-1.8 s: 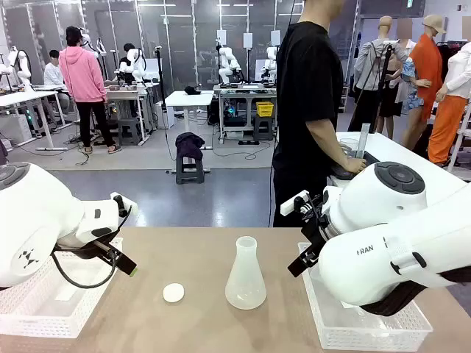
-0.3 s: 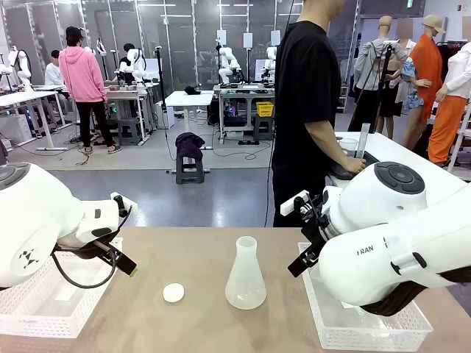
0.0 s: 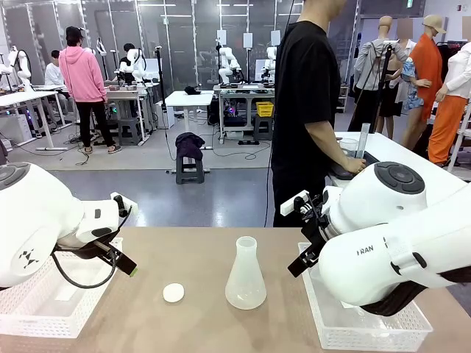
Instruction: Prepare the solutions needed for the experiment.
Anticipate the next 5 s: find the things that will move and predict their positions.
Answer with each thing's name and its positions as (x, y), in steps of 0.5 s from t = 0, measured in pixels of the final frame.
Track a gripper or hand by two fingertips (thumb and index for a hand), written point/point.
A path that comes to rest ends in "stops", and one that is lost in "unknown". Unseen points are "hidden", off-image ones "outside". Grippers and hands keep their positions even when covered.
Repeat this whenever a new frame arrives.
plastic graduated cylinder: (362, 146) (362, 146) (362, 146) (362, 146) (362, 146) (361, 145) (325, 140) (277, 144) (235, 149) (206, 155) (201, 164)
clear plastic beaker: (349, 150) (349, 150) (349, 150) (349, 150) (349, 150) (349, 150) (347, 149) (315, 155) (277, 160) (252, 166) (248, 177)
hand on the left: (365, 160)/(366, 166) (364, 160)/(366, 166) (364, 160)/(366, 166) (364, 161)/(365, 167) (363, 162)/(363, 168) (361, 163)/(361, 168) (328, 151)/(330, 158) (280, 155)/(281, 163) (239, 161)/(239, 170) (211, 168)/(209, 178) (206, 177)/(201, 188)
hand on the right: (337, 141)/(341, 138) (338, 141)/(343, 139) (338, 141)/(343, 139) (338, 141)/(343, 139) (338, 142)/(343, 140) (339, 143)/(344, 142) (339, 138)/(347, 140) (316, 140)/(323, 146) (282, 146)/(288, 157) (260, 151)/(265, 167) (256, 158)/(262, 178)
robot's left gripper: (132, 273)/(108, 256) (132, 258)/(108, 241) (126, 242)/(101, 225) (112, 236)/(94, 226) (110, 224)/(96, 219) (110, 224)/(94, 219) (120, 210)/(118, 213) (119, 211)/(128, 220) (113, 201)/(125, 219) (116, 197)/(121, 225) (116, 197)/(120, 225)
robot's right gripper: (318, 253)/(294, 272) (326, 237)/(301, 256) (337, 219)/(307, 236) (340, 226)/(309, 229) (335, 229)/(308, 223) (332, 227)/(305, 220) (316, 217)/(299, 196) (303, 210)/(299, 182) (301, 217)/(299, 190) (302, 217)/(302, 191) (302, 218)/(302, 192)

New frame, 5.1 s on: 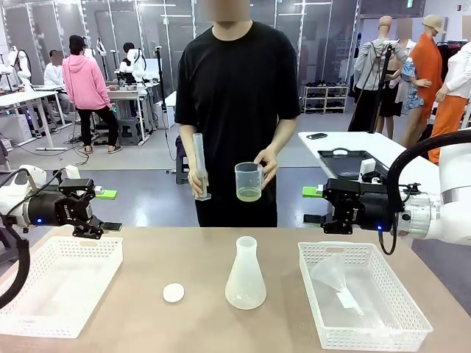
plastic graduated cylinder: (201, 167) (199, 180) (184, 184) (179, 186) (173, 189) (169, 192) (180, 191) (188, 192) (195, 193) stops
clear plastic beaker: (249, 182) (257, 202) (246, 205) (242, 205) (240, 199) (240, 196) (241, 201) (248, 205) (252, 207) stops
hand on the left: (207, 180)/(201, 192) (205, 193)/(198, 208) (191, 197)/(183, 213) (187, 198)/(180, 215) (183, 200)/(177, 218) (180, 203)/(174, 221) (189, 201)/(185, 218) (197, 202)/(191, 219) (203, 204)/(196, 220) stops
hand on the right: (255, 163)/(263, 183) (266, 181)/(273, 204) (255, 185)/(262, 207) (250, 184)/(258, 206) (247, 178)/(256, 200) (247, 174)/(257, 196) (249, 179)/(258, 201) (257, 182)/(265, 205) (261, 185)/(269, 208) (264, 187)/(272, 210) (263, 185)/(272, 204)
robot's right gripper: (303, 218)/(303, 192) (321, 218)/(315, 209) (330, 220)/(328, 229) (334, 217)/(331, 223) (334, 225)/(342, 240) (325, 231)/(339, 247) (324, 242)/(339, 258) (325, 259)/(342, 273) (328, 266)/(344, 277) (334, 267)/(342, 271) (335, 270)/(337, 270)

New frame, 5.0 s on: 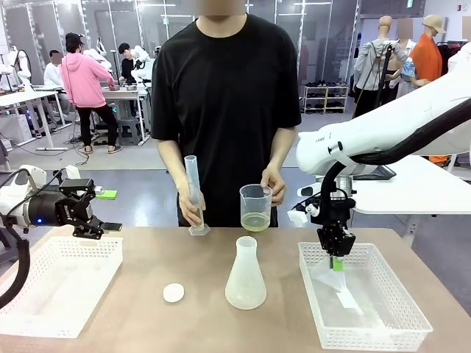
clear plastic funnel: (334, 279) (334, 277) (336, 248) (339, 212) (342, 186) (342, 188) (342, 188) (306, 188) (270, 189) (247, 192) (245, 198)
hand on the left: (205, 205)/(199, 221) (204, 205)/(199, 221) (203, 201)/(198, 219) (201, 197)/(197, 217) (200, 194)/(197, 216) (202, 194)/(199, 216) (204, 194)/(202, 215) (205, 195)/(202, 216) (206, 196)/(203, 216) stops
robot's right gripper: (335, 270)/(337, 270) (336, 270)/(338, 270) (335, 252)/(336, 252) (339, 206)/(339, 207) (340, 181)/(340, 182) (340, 183)/(339, 185) (340, 183)/(339, 184) (300, 179)/(300, 180) (260, 186)/(261, 188) (250, 191)/(251, 193) (249, 195)/(249, 197)

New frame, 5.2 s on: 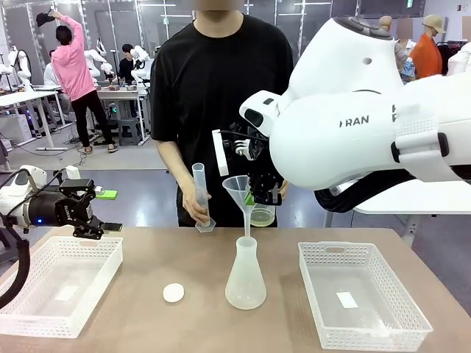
clear plastic funnel: (245, 201) (242, 209) (242, 218) (242, 227) (242, 234) (243, 238) (246, 238) stops
clear plastic beaker: (261, 204) (261, 204) hidden hidden hidden hidden hidden hidden hidden hidden (266, 192)
hand on the left: (210, 196)/(207, 216) (211, 197)/(208, 217) (211, 198)/(208, 218) (210, 200)/(207, 220) (210, 201)/(206, 221) (209, 201)/(206, 221) (210, 201)/(206, 221) (210, 201)/(205, 221) (208, 199)/(203, 219) (204, 196)/(200, 215) (200, 193)/(197, 212)
hand on the right: (268, 182)/(276, 199) (268, 182)/(276, 199) (269, 182)/(277, 200) (270, 183)/(278, 201) (270, 184)/(279, 201) (270, 184)/(279, 201) (271, 183)/(280, 201) (271, 183)/(280, 200) (272, 180)/(281, 197) (272, 175)/(281, 192) (272, 171)/(282, 187)
robot's right gripper: (249, 199)/(249, 201) (246, 207)/(246, 209) (245, 216)/(245, 218) (246, 227)/(247, 229) (246, 234)/(246, 236) (246, 235)/(247, 242) (247, 226)/(251, 250) (248, 222)/(254, 253) (248, 222)/(254, 253) (248, 220)/(253, 252) (258, 205)/(262, 237)

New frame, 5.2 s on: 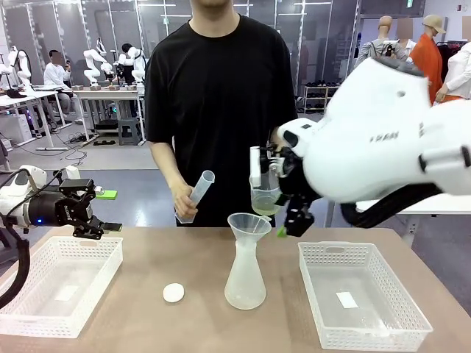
plastic graduated cylinder: (195, 197) (199, 189) (200, 193) (199, 192) (199, 190) (198, 188) (198, 186) (198, 184) (202, 182) stops
hand on the left: (198, 191)/(196, 210) (197, 182)/(193, 199) (200, 184)/(195, 202) (200, 184)/(194, 201) (199, 182)/(192, 200) (199, 180)/(192, 197) (199, 178)/(191, 195) (200, 176)/(191, 193) (203, 173)/(193, 190) stops
hand on the right: (272, 169)/(282, 185) (273, 157)/(288, 173) (269, 163)/(282, 171) (265, 169)/(280, 174) (260, 172)/(276, 174) (257, 173)/(273, 174) (255, 173)/(270, 174) (251, 174)/(265, 175) (246, 177)/(257, 175) stops
robot's right gripper: (276, 205)/(278, 234) (328, 212)/(319, 232) (321, 212)/(314, 233) (334, 228)/(319, 234) (347, 240)/(331, 223) (338, 246)/(328, 221) (328, 246)/(326, 217) (324, 249)/(322, 219) stops

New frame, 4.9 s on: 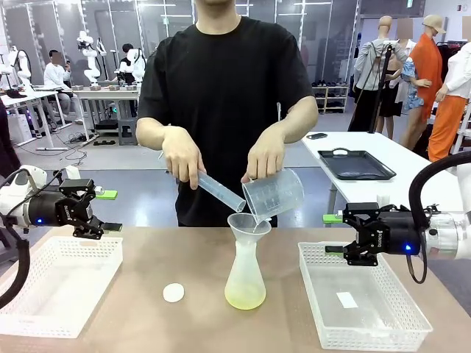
plastic graduated cylinder: (204, 182) (203, 179) (190, 180) (180, 182) (187, 182) (230, 183) (281, 195) (318, 236) (324, 238) stops
clear plastic beaker: (273, 194) (271, 187) (265, 190) (258, 193) (262, 194) (303, 203) (346, 221) (358, 258) (358, 263) stops
hand on the left: (205, 173)/(194, 188) (202, 173)/(200, 193) (193, 180)/(191, 197) (187, 184)/(182, 197) (192, 184)/(190, 197) (235, 183)/(235, 196) (286, 193)/(287, 205) (317, 230)/(314, 242) (276, 218)/(273, 228) (188, 210)/(183, 217) (167, 224)/(162, 235)
hand on the right: (244, 180)/(252, 177) (266, 159)/(276, 164) (270, 161)/(280, 172) (262, 167)/(275, 177) (265, 168)/(277, 176) (302, 178)/(317, 186) (343, 195)/(362, 206) (364, 228)/(386, 244) (351, 214)/(372, 228) (290, 208)/(300, 214) (279, 221)/(286, 225)
robot's right gripper: (325, 249)/(323, 220) (325, 249)/(323, 220) (324, 249)/(323, 220) (322, 242)/(312, 219) (310, 212)/(292, 199) (304, 206)/(282, 195) (305, 209)/(283, 198) (303, 222)/(275, 210) (299, 221)/(270, 207) (297, 229)/(267, 214) (288, 239)/(258, 225)

